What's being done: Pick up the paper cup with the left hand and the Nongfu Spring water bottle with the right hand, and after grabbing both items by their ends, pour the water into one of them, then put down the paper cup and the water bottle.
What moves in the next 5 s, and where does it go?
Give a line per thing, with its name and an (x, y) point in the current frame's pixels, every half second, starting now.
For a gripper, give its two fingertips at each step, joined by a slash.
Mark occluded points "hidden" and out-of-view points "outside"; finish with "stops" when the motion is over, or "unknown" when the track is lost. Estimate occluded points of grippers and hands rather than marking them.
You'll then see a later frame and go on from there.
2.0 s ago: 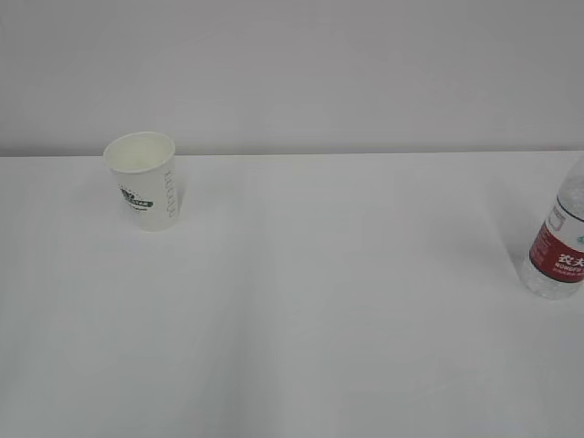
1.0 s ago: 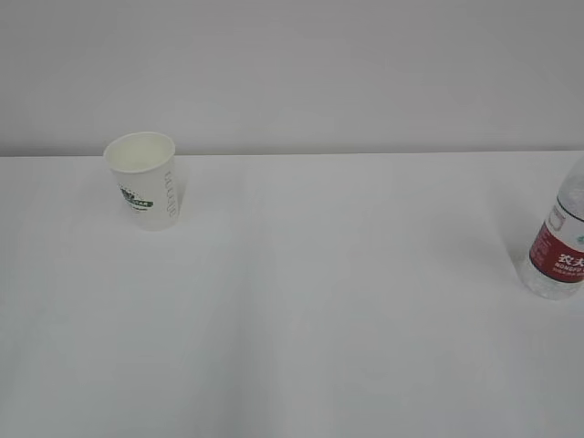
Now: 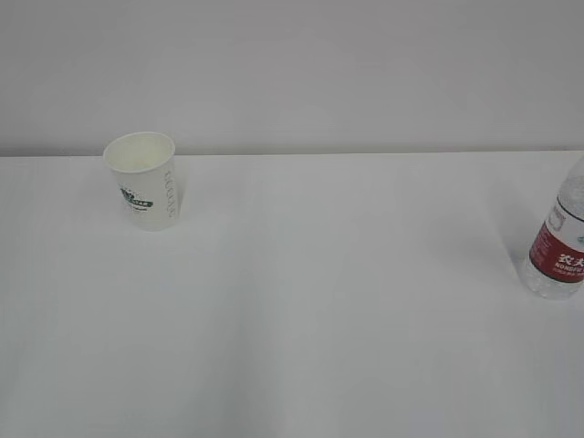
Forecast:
robot's left gripper: outside outside outside outside outside outside outside outside outside outside outside/(15, 215)

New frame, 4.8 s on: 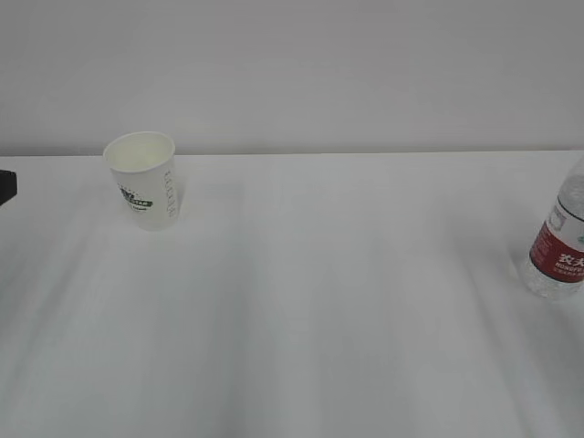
robot's left gripper: outside/(5, 180) outside/(28, 266) (5, 275)/(53, 281) outside/(46, 302) (31, 323)/(75, 333) (47, 306)/(90, 318) (50, 306)/(92, 318) (61, 277)/(103, 288) (65, 267)/(107, 277) (69, 268)/(111, 279) (70, 268)/(111, 279)
robot's right gripper: outside outside outside outside outside (578, 270)/outside outside (574, 266)/outside (574, 268)/outside (564, 286)/outside (556, 272)/outside

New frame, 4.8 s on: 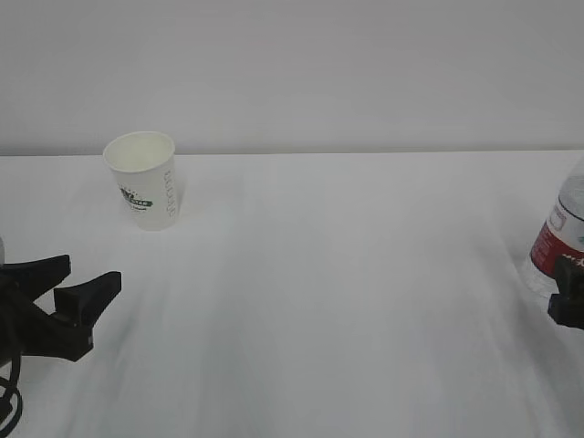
robot's right gripper: (563, 272)/outside (548, 269)/outside (533, 273)/outside (536, 285)/(579, 281) (570, 283)/outside (548, 284)/outside (542, 283)/outside (555, 282)/outside (564, 259)/outside (557, 267)/outside (554, 255)/outside

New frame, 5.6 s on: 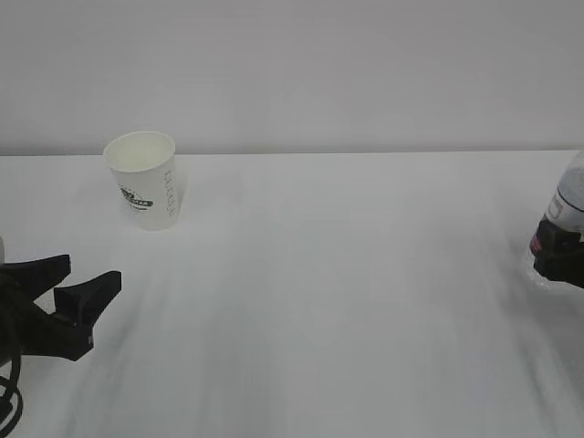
clear water bottle with red label: (571, 214) (567, 210) (563, 207) (563, 206) (560, 204) (552, 195) (547, 187) stops
robot's left gripper: (70, 267)/(112, 278) (70, 267)/(112, 278) (71, 267)/(112, 279) (71, 267)/(112, 279) (71, 267)/(112, 279) (71, 267)/(112, 279) (76, 285)/(117, 300) (85, 251)/(139, 266) (97, 236)/(148, 245) (103, 231)/(151, 237) (115, 220)/(161, 225)
robot's right gripper: (548, 234)/outside (546, 228)/outside (530, 227)/outside (522, 225)/(580, 225) (528, 222)/(574, 221) (506, 221)/(549, 215) (506, 205)/(550, 195) (501, 206)/(544, 197) stops

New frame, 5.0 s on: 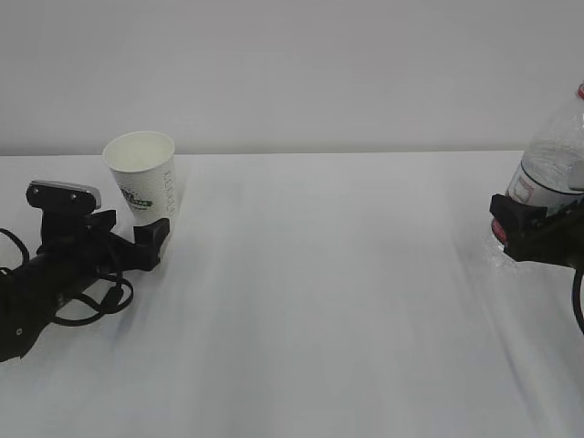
white paper cup: (145, 181) (145, 181) (145, 181) (150, 179) (147, 178) (145, 181) (155, 204) (173, 238) (189, 267) (204, 285) (230, 297)
clear water bottle with red label: (544, 184) (542, 184) (541, 184) (541, 184) (541, 183) (539, 183) (534, 183) (528, 184) (522, 185) (515, 188) (509, 191)
robot's left gripper: (115, 220)/(161, 225) (126, 206)/(170, 211) (136, 197)/(179, 201) (146, 194)/(182, 199) (150, 197)/(183, 204) (149, 195)/(182, 205) (162, 216)/(192, 234) (193, 251)/(215, 280) (211, 281)/(225, 318) (217, 297)/(228, 337) (262, 319)/(273, 366)
robot's right gripper: (500, 206)/(543, 198) (497, 206)/(540, 198) (496, 206)/(538, 198) (495, 205)/(538, 197) (495, 205)/(538, 197) (493, 206)/(535, 198) (486, 209)/(527, 199) (477, 215)/(516, 202) (472, 217)/(511, 204) (466, 221)/(504, 206) (460, 226)/(496, 209)

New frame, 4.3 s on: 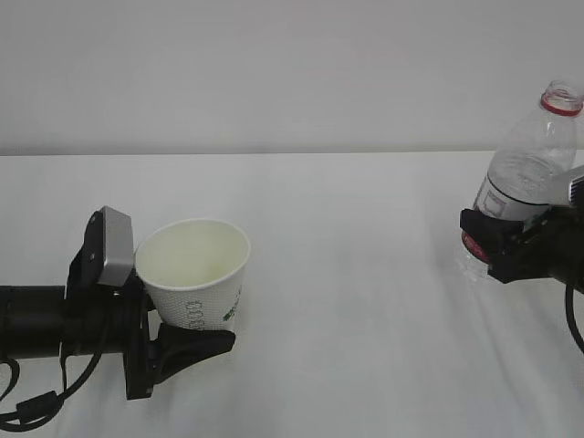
white paper cup: (194, 280) (221, 293) (247, 305) (254, 307) stops
clear water bottle with red label: (517, 187) (511, 190) (504, 194) (476, 193) (441, 191) (407, 189) (384, 178) (368, 169) (347, 168) (323, 171) (319, 168)
robot's left gripper: (215, 293)/(227, 333) (247, 314)/(257, 359) (271, 323)/(282, 372) (270, 319)/(282, 366) (272, 313)/(285, 359) (273, 316)/(285, 364) (274, 317)/(285, 365) (274, 317)/(285, 365) (274, 317)/(285, 364) (275, 322)/(285, 371) (275, 321)/(285, 372)
robot's right gripper: (468, 220)/(506, 205) (462, 225)/(498, 208) (455, 230)/(490, 212) (444, 235)/(477, 216) (391, 234)/(420, 209) (358, 237)/(385, 209) (340, 231)/(366, 202) (333, 217)/(359, 186) (313, 217)/(337, 184) (295, 229)/(317, 191) (303, 217)/(324, 174)

